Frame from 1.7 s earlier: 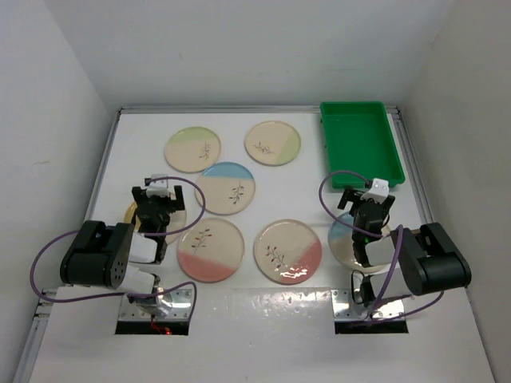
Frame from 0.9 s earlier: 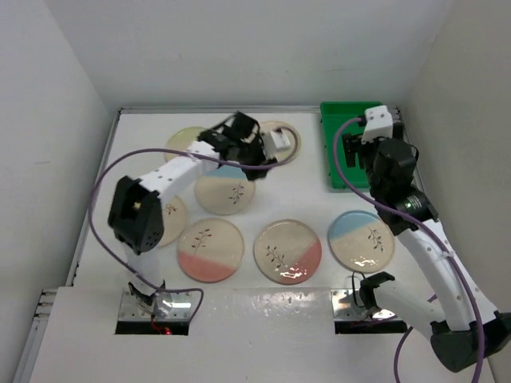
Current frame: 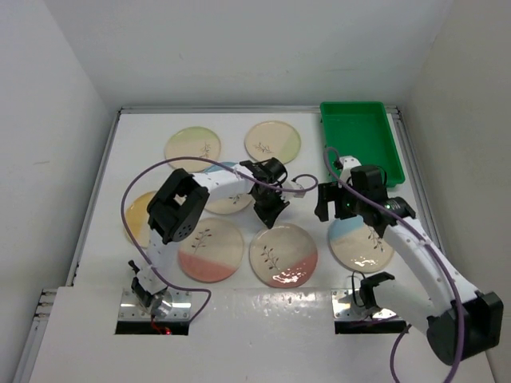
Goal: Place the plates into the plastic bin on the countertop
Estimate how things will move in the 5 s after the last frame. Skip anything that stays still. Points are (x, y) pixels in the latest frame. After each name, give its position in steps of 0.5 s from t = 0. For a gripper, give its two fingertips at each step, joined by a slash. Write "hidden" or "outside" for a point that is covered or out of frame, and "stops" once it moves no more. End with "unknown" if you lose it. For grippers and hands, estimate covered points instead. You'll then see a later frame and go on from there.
cream and pink plate: (283, 255) (277, 237) (276, 215) (280, 189) (332, 125) (356, 132) (356, 141) stops
cream and blue plate: (225, 188) (225, 188) (225, 188) (225, 188) (225, 188) (225, 188) (225, 188) (231, 190) (243, 189) (247, 188) (269, 159)
robot's left gripper: (270, 226)/(270, 226) (265, 199)/(265, 199) (262, 197)/(262, 197) (255, 141)/(264, 153) (191, 118)/(205, 124) (188, 164)/(200, 169) (186, 175)/(199, 179) (208, 181)/(208, 181) (225, 169)/(225, 169) (231, 163)/(231, 163) (214, 141)/(226, 149)
robot's right gripper: (316, 211)/(342, 206) (297, 226)/(313, 225) (293, 226)/(295, 227) (303, 195)/(305, 196) (349, 136)/(350, 138) (361, 155)/(362, 157) (361, 140)/(367, 161) (335, 133)/(358, 147) (274, 179)/(292, 179) (270, 189)/(271, 189) (284, 168)/(284, 168)

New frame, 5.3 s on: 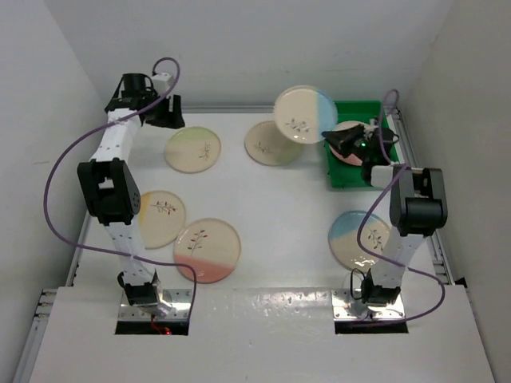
cream and blue plate: (306, 115) (357, 136) (358, 139) stops
cream and green plate: (192, 149) (192, 149) (192, 149) (194, 151) (201, 161) (219, 168) (220, 179) (235, 167) (331, 115) (359, 138) (357, 139)
robot's left gripper: (169, 121)/(186, 124) (153, 132)/(171, 133) (157, 145)/(174, 145) (159, 152)/(176, 153) (177, 151)/(177, 151) (207, 142)/(207, 142) (211, 153)/(211, 153) (201, 134)/(208, 139) (179, 125)/(188, 129) (189, 128)/(198, 132) (223, 140)/(236, 144)
robot's right gripper: (324, 134)/(324, 135) (362, 153)/(362, 155) (363, 150)/(364, 159) (364, 147)/(370, 159) (336, 126)/(352, 134) (249, 167)/(264, 166) (242, 177)/(246, 178) (254, 166)/(255, 167) (359, 129)/(360, 131) (366, 150)/(366, 153) (361, 154)/(368, 166)

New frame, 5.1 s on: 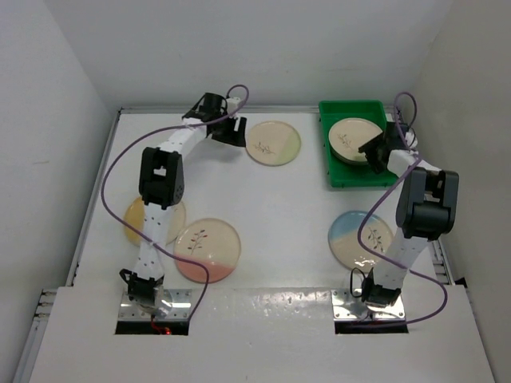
cream and green plate: (272, 143) (274, 144) (254, 166) (250, 177) (252, 184) (250, 178) (328, 135) (361, 132) (360, 135) stops
robot's left gripper: (231, 141)/(246, 145) (248, 144)/(250, 145) (226, 156)/(228, 158) (226, 164)/(226, 164) (240, 156)/(240, 156) (234, 156)/(235, 157) (191, 133)/(199, 137) (192, 145)/(199, 149) (190, 144)/(197, 148) (143, 167)/(161, 176) (129, 207)/(136, 209)
robot's right gripper: (361, 152)/(370, 165) (362, 140)/(374, 151) (349, 136)/(365, 143) (291, 142)/(309, 142) (267, 175)/(280, 177) (268, 184)/(269, 185) (335, 135)/(336, 137) (369, 149)/(369, 152) (368, 153)/(372, 161) (346, 143)/(360, 152) (302, 145)/(319, 146)

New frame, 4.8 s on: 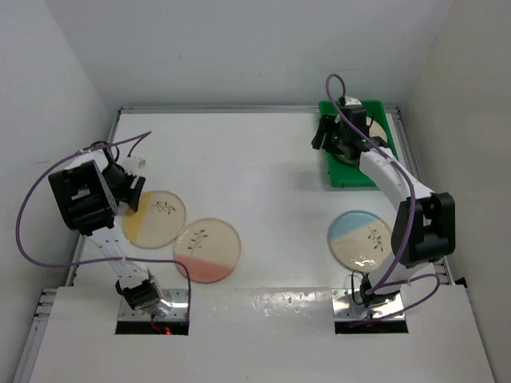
cream and yellow plate: (155, 219) (160, 216) (181, 202) (188, 199) (189, 201) (198, 194) (199, 195) (295, 157) (372, 127) (360, 135) (359, 136)
robot's left gripper: (121, 206)/(137, 210) (139, 203)/(139, 203) (185, 162)/(185, 162) (181, 163)/(188, 168) (172, 186)/(172, 186) (184, 169)/(184, 169) (187, 165)/(187, 165) (183, 137)/(192, 144) (203, 161)/(210, 169) (205, 169)/(213, 178) (211, 202)/(217, 216)
robot's right gripper: (315, 142)/(332, 145) (279, 149)/(296, 148) (233, 179)/(245, 177) (216, 188)/(227, 190) (220, 183)/(231, 184) (220, 187)/(231, 189) (222, 192)/(223, 193) (286, 121)/(287, 123) (371, 147)/(371, 150) (362, 145)/(366, 155) (362, 150)/(374, 162)

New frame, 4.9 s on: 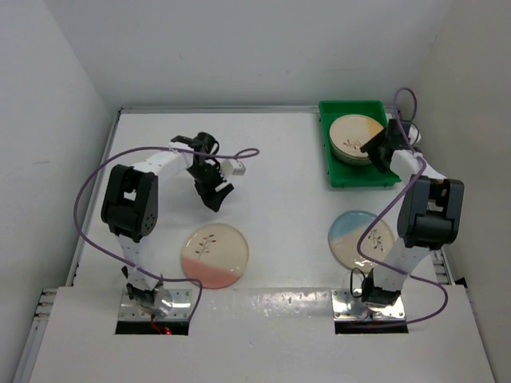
cream and pink plate: (215, 255) (215, 255) (215, 256) (219, 245) (223, 234) (231, 207) (346, 127) (357, 130) (359, 134) stops
cream and blue plate: (361, 241) (361, 241) (361, 241) (361, 241) (361, 241) (361, 241) (361, 241) (361, 241) (361, 241) (361, 241) (342, 247)
robot's left gripper: (211, 196)/(218, 211) (210, 211)/(215, 223) (209, 222)/(213, 232) (212, 224)/(212, 224) (218, 201)/(218, 201) (206, 167)/(214, 178) (180, 140)/(195, 150) (182, 149)/(196, 158) (189, 150)/(203, 160) (194, 151)/(207, 162) (194, 154)/(207, 164)
robot's right gripper: (364, 152)/(375, 164) (343, 146)/(360, 153) (328, 163)/(345, 168) (286, 195)/(303, 191) (243, 221)/(248, 220) (250, 204)/(251, 205) (356, 134)/(356, 136) (367, 139)/(368, 145) (379, 156)/(380, 157) (404, 227)/(404, 228) (379, 230)/(379, 230)

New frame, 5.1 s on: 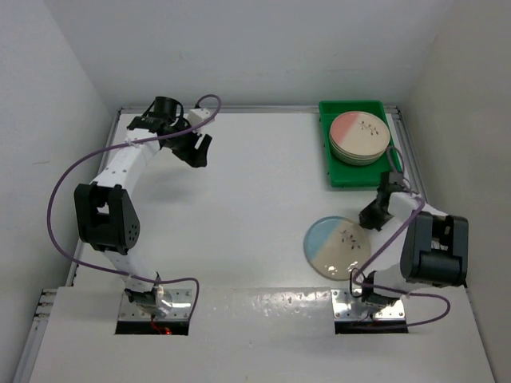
cream and blue plate: (337, 248) (309, 254) (308, 255) (312, 256) (290, 249) (276, 242) (270, 233) (296, 136) (348, 127) (360, 127) (365, 128)
robot's left gripper: (194, 154)/(207, 164) (234, 182)/(242, 195) (278, 224)/(284, 240) (290, 236)/(291, 239) (282, 226)/(282, 226) (269, 208)/(269, 208) (263, 203)/(263, 203) (207, 120)/(221, 132) (192, 136)/(206, 146) (191, 142)/(205, 150) (192, 142)/(206, 151)
robot's right gripper: (361, 226)/(361, 226) (304, 203)/(306, 204) (352, 213)/(359, 217) (360, 224)/(367, 228) (327, 236)/(345, 243) (297, 236)/(309, 237) (291, 244)/(291, 245) (315, 143)/(316, 145) (363, 138)/(363, 140) (366, 140)/(366, 143) (368, 143)/(368, 149)

